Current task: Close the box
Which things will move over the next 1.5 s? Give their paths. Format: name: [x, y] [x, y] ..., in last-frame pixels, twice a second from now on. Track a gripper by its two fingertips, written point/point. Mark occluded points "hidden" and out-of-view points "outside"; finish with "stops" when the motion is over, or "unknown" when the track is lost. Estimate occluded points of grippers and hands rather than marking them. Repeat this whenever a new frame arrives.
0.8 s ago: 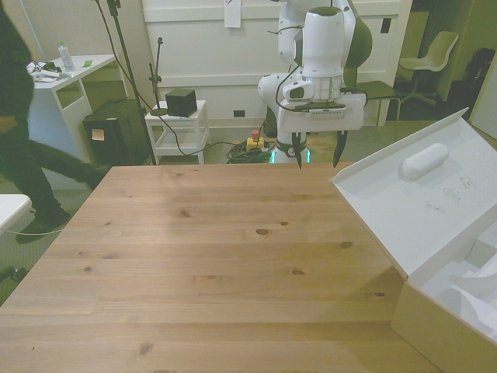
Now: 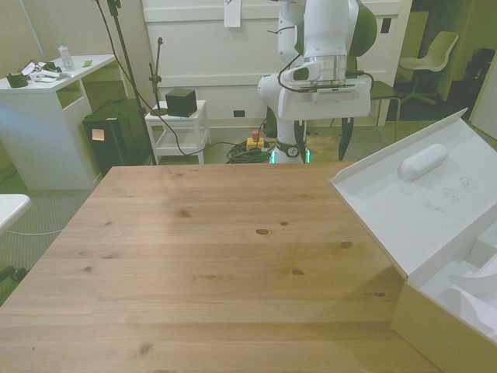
cardboard box with white interior: [436, 238] [436, 238] [446, 239] [457, 297]
gripper: [306, 160]/[339, 158] [337, 170]/[372, 166] [394, 169]/[428, 166] [458, 196]/[492, 195]

